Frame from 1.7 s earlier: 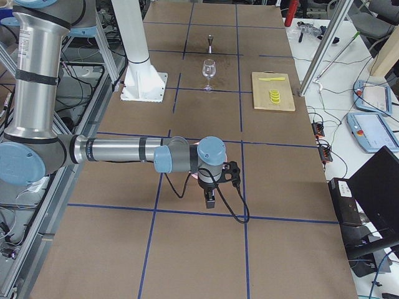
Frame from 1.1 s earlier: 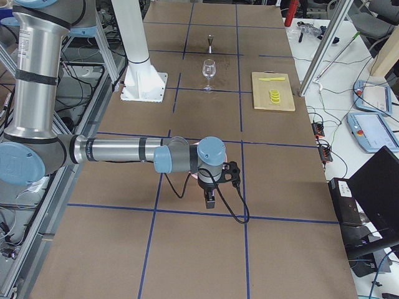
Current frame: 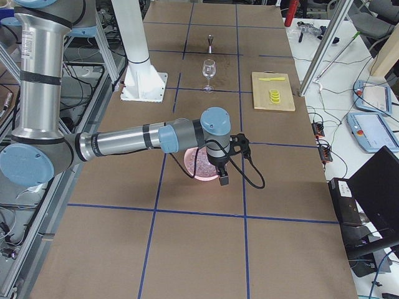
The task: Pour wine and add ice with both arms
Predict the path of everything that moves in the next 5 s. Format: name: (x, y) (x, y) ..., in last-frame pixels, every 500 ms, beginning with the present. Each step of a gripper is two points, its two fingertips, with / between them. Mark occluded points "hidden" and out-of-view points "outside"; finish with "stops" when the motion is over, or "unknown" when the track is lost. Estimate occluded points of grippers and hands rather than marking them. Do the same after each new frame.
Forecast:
robot's left gripper: outside outside outside (234, 4)/(229, 8) (231, 17)/(227, 22) (225, 25)/(222, 31) (220, 30)/(218, 37) (216, 33)/(214, 40) (213, 36)/(211, 43) (212, 39)/(210, 46) (213, 41)/(211, 48)
robot's right gripper: (217, 163)/(223, 182) (220, 161)/(226, 181) (226, 154)/(230, 174) stops

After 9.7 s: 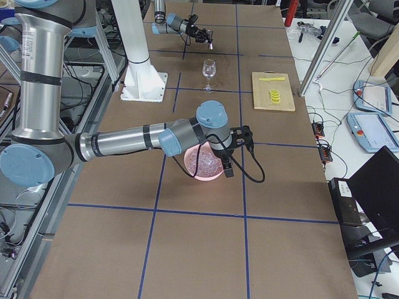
steel jigger: (210, 40) (210, 42) (211, 44) (213, 47) (215, 50) (215, 52) (215, 52) (215, 51) stops
robot's left gripper: (212, 41)/(211, 43) (212, 43)/(210, 45) (213, 46)/(211, 48) (215, 50)/(213, 52) (218, 51)/(216, 54) (218, 54)/(216, 56) (219, 54)/(217, 57) (220, 51)/(218, 54) stops

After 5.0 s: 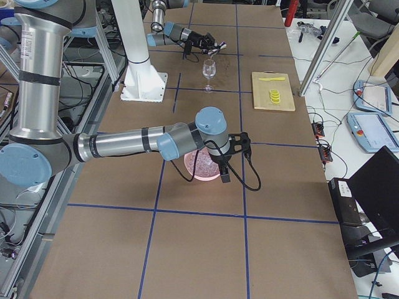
steel jigger: (218, 50) (218, 47) (218, 45) (216, 43) stops
robot's left gripper: (221, 49)/(220, 52) (220, 49)/(220, 51) (220, 45)/(219, 48) (220, 39)/(219, 43) (218, 43)/(216, 46) (217, 46)/(215, 48) (215, 47)/(214, 49) (214, 46)/(212, 48) stops

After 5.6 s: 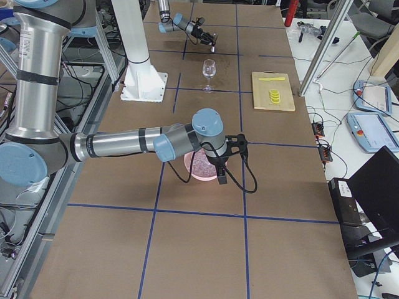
robot's left gripper: (215, 45)/(214, 46) (215, 45)/(214, 46) (215, 45)/(214, 47) (215, 46)/(214, 47) (215, 45)/(213, 48) (216, 40)/(212, 46) (220, 34)/(216, 40) (231, 25)/(227, 32) (248, 14)/(243, 22) outside/(242, 5) outside/(231, 0)

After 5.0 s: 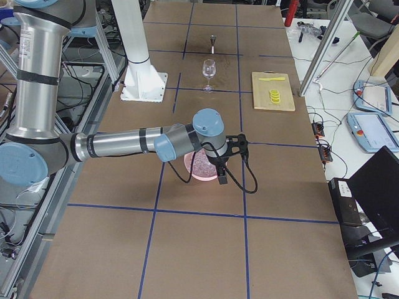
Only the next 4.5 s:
clear ice cube: (213, 166) (213, 166) (213, 166) (213, 166) (213, 166) (213, 166) (213, 166) (213, 163) (219, 142) (225, 120)
robot's left gripper: outside/(231, 0) outside stops
robot's right gripper: (222, 160)/(225, 181) (223, 155)/(226, 175) (221, 137)/(223, 154) (213, 141)/(215, 156) (207, 147)/(212, 159) (205, 154)/(212, 165) (205, 158)/(211, 167) (206, 159)/(209, 165) (208, 150)/(210, 153) (221, 121)/(223, 125)

